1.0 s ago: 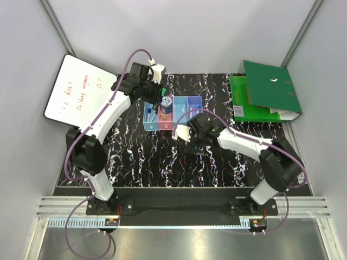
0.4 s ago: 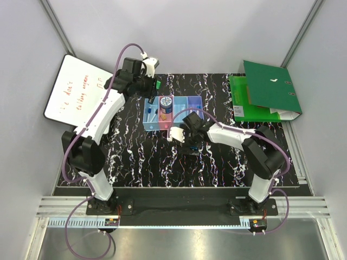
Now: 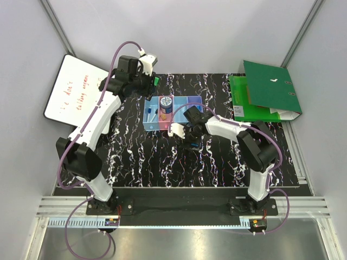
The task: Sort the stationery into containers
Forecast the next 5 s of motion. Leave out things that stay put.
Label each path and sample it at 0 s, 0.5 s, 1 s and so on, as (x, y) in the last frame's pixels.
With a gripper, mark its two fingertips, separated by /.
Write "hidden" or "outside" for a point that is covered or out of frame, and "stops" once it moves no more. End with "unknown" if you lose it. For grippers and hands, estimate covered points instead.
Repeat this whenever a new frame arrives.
green-capped black highlighter: (152, 89) (151, 90) (156, 92) (172, 96) (182, 108) (182, 111) (183, 113) stops
robot's left gripper: (150, 89)/(154, 90) (148, 88)/(153, 90) (151, 94)/(155, 96) (168, 96)/(172, 97) (183, 110)/(187, 110) (180, 111)/(184, 111) (180, 111)/(186, 112) (178, 108)/(187, 108) (152, 92)/(162, 94) (141, 104)/(151, 109) (135, 103)/(145, 109)
robot's right gripper: (190, 150)/(190, 139) (189, 147)/(190, 143) (192, 130)/(193, 126) (203, 113)/(206, 108) (206, 107)/(209, 103) (207, 105)/(210, 100) (206, 105)/(210, 100) (205, 104)/(208, 99) (196, 106)/(199, 102) (183, 110)/(186, 107) (179, 115)/(182, 111)

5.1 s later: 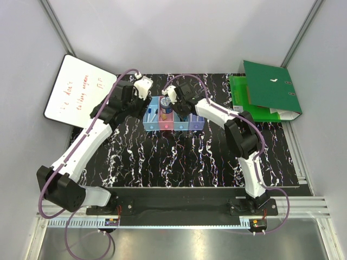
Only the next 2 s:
robot's left gripper: (135, 104)/(145, 110) (135, 104)/(145, 110) (133, 103)/(145, 110) (122, 100)/(141, 110) (114, 107)/(134, 113)
robot's right gripper: (180, 116)/(182, 113) (179, 117)/(183, 112) (179, 113)/(186, 105) (188, 89)/(204, 77) (206, 94)/(226, 84)

